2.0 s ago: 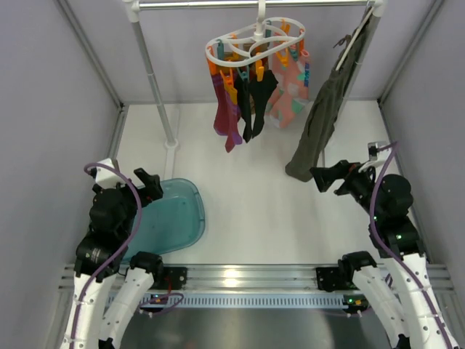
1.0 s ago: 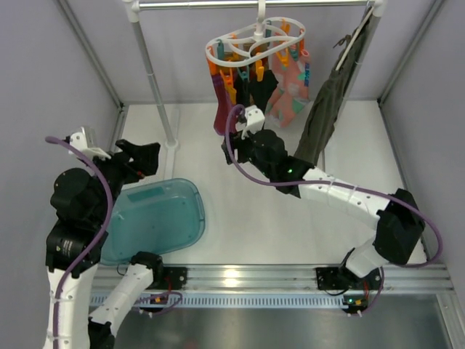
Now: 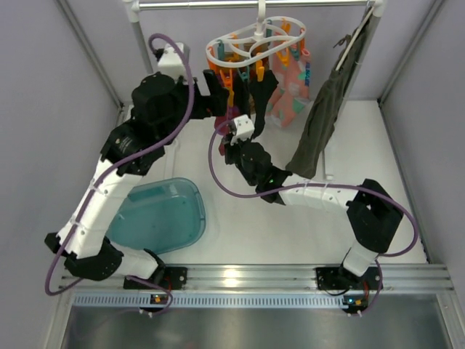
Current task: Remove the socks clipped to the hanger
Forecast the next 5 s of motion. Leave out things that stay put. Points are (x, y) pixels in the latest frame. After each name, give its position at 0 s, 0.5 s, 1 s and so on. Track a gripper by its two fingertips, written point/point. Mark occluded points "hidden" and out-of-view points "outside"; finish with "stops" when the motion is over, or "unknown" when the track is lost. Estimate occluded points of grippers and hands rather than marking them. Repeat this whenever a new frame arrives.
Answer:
maroon striped sock: (228, 119) (226, 121) (225, 133) (226, 175) (189, 190) (165, 221) stops
black sock: (262, 98) (262, 98) (264, 97) (264, 97) (266, 100) (269, 97) (266, 100) (261, 103) (252, 105) (254, 107) (253, 112)
maroon striped sock: (222, 100) (222, 100) (226, 97) (231, 93) (227, 102) (229, 103) (228, 104) (226, 99) stops
robot's left gripper: (194, 91)/(225, 91) (213, 80)/(236, 82) (227, 70)/(236, 71) (225, 70)/(237, 71) (151, 109)/(185, 103) (120, 153)/(151, 144) (137, 178)/(167, 174) (148, 178)/(177, 176) (157, 173)/(185, 173) (178, 143)/(205, 146) (209, 99)/(237, 104)
robot's right gripper: (222, 140)/(223, 139) (219, 143)/(220, 142) (216, 146)/(217, 146) (221, 171)/(222, 170) (181, 188)/(181, 187) (182, 220)/(192, 199) (252, 137)/(275, 129) (256, 119)/(276, 112) (241, 123)/(259, 111) (249, 123)/(249, 122) (254, 133)/(254, 133)

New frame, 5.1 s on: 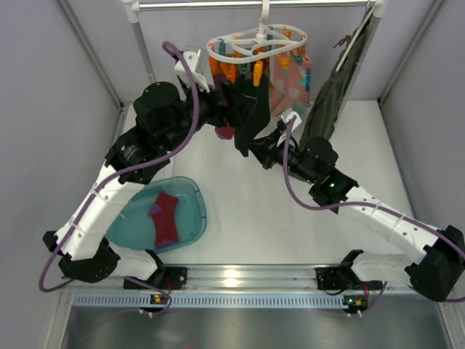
black sock: (253, 113) (243, 120) hidden hidden hidden hidden hidden (239, 116) (243, 111) hidden hidden
maroon striped sock: (224, 100) hidden (219, 95) (220, 95) (223, 98) (221, 96) (216, 95) (212, 95) (216, 95) stops
brown argyle sock: (258, 87) (267, 86) (272, 89) hidden hidden (267, 89) (262, 88) (260, 87) hidden hidden hidden
white clip hanger: (257, 44) (258, 46) (258, 46) (257, 45) (257, 44) (254, 46) (251, 48) stops
robot's left gripper: (226, 93)/(254, 99) (228, 73)/(262, 77) (237, 69)/(262, 74) (237, 68)/(254, 72) (244, 67)/(249, 68) (245, 69)/(250, 70) (244, 71)/(250, 72) (240, 70)/(253, 72) (232, 68)/(259, 71) (236, 71)/(261, 72) (233, 67)/(263, 69)
robot's right gripper: (245, 143)/(246, 142) (219, 155)/(220, 154) (209, 153)/(210, 152) (207, 154)/(207, 153) (215, 170)/(216, 169) (226, 179)/(238, 164) (238, 135)/(258, 114) (240, 117)/(240, 117) (239, 116)/(240, 115) (236, 118)/(237, 118) (230, 128)/(231, 127)

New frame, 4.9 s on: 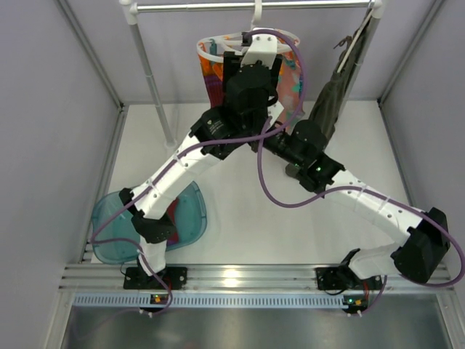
black sock: hidden hidden hidden (240, 120) (240, 120) (251, 115) (259, 113) (262, 106) (260, 106) (256, 104) (256, 102)
brown argyle sock: hidden hidden hidden (269, 86) hidden (248, 87) (247, 87) stops
robot's left gripper: (234, 67)/(261, 68) (231, 66)/(260, 68) (226, 69)/(249, 69) (240, 71)/(247, 72) (238, 73)/(249, 74) (225, 96)/(257, 103) (200, 114)/(226, 125) (221, 97)/(237, 112) (222, 89)/(240, 106) (221, 84)/(240, 101) (231, 96)/(231, 96)
robot's right gripper: (232, 124)/(232, 124) (231, 128)/(231, 127) (231, 129)/(232, 129) (231, 132)/(231, 131) (236, 131)/(237, 130) (255, 124)/(256, 123) (265, 127)/(266, 126) (272, 139)/(285, 118) (285, 157)/(301, 128) (280, 165)/(293, 136) (278, 171)/(288, 140)

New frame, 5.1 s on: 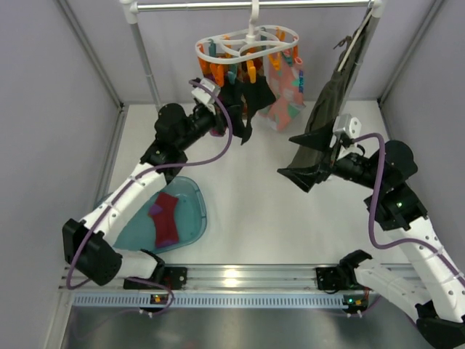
black sock: (256, 102) (273, 119) (255, 121) (247, 127) (250, 138) (241, 151) (182, 170) (168, 203) (167, 212) stops
maroon striped sock: (217, 100) (227, 110) (223, 106) (219, 103) (217, 101) (217, 99) (227, 101) (215, 95) (227, 107) (222, 103) (223, 103)
brown argyle sock: (245, 89) (248, 94) (240, 92) (236, 90) (235, 89) (236, 89) (248, 89) (240, 88) (244, 90) stops
robot's left gripper: (239, 105)/(239, 105) (276, 123)/(276, 123) (252, 119)/(252, 119) (252, 128)/(252, 128) (254, 132)/(254, 132) (247, 139)/(247, 139) (174, 156)/(174, 156) (160, 187)/(160, 187) (156, 191)/(182, 180) (212, 133)/(234, 138) (214, 97)/(230, 105)
robot's right gripper: (278, 168)/(289, 139) (291, 117)/(310, 99) (266, 100)/(279, 87) (253, 92)/(258, 81) (240, 81)/(244, 73) (241, 71)/(241, 69) (247, 105)/(257, 93) (280, 138)/(303, 125) (284, 137)/(308, 127) (280, 145)/(300, 131) (281, 152)/(299, 134)

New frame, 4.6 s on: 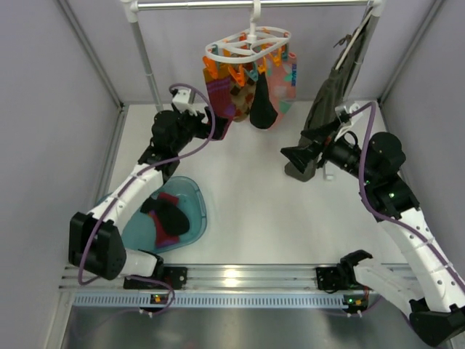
maroon striped sock: (219, 102) (224, 103) (249, 123) (272, 134) (288, 130) hidden hidden hidden hidden hidden hidden
brown argyle sock: (242, 91) (244, 91) (242, 95) (244, 101) (253, 106) (257, 111) (261, 109) (261, 108) (260, 108) (261, 108) (257, 107)
white clip hanger: (248, 47) (248, 46) (255, 46) (261, 45) (259, 41) (259, 41) stops
robot's left gripper: (205, 115)/(227, 119) (222, 99)/(229, 104) (237, 114)/(237, 114) (277, 134)/(277, 134) (292, 128)/(292, 128) (293, 127)/(293, 127) (297, 127)/(297, 127) (298, 126)/(298, 126) (301, 126)/(301, 126) (301, 127)/(301, 127) (296, 140)/(296, 140)
robot's right gripper: (282, 148)/(301, 132) (279, 152)/(297, 135) (281, 151)/(297, 133) (298, 119)/(317, 101) (259, 97)/(279, 85) (254, 100)/(274, 92) (267, 91)/(285, 85) (272, 84)/(291, 79) (275, 73)/(293, 68) (281, 71)/(290, 69) (280, 70)/(286, 68)

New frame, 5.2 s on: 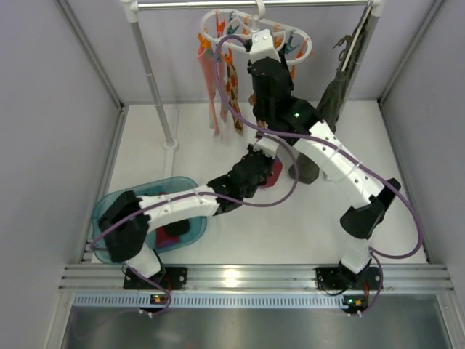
maroon striped sock: (270, 169) (202, 182) (160, 214) (150, 212) stops
brown argyle sock: (257, 106) (253, 111) (247, 107) (240, 109) (246, 112) (248, 115) (247, 116) (279, 107) hidden (279, 105) (280, 104)
white clip hanger: (256, 39) (256, 40) (266, 47) (263, 47) (262, 47) (263, 47) (263, 47) (269, 43) (265, 39) stops
robot's left gripper: (270, 148)/(270, 148) (190, 157)/(190, 157) (150, 192)/(176, 182) (214, 141)/(238, 146) (234, 110)/(249, 116) (244, 119)/(257, 124) (251, 121)/(251, 121) (292, 126)/(292, 126) (287, 128)/(287, 128) stops
robot's right gripper: (273, 72)/(284, 69) (253, 96)/(284, 80) (260, 123)/(289, 105) (269, 155)/(292, 137) (276, 164)/(297, 142) (271, 164)/(291, 142) (270, 163)/(289, 141) (285, 121)/(308, 103) (235, 95)/(256, 84) (249, 89)/(270, 81) (261, 80)/(282, 73)

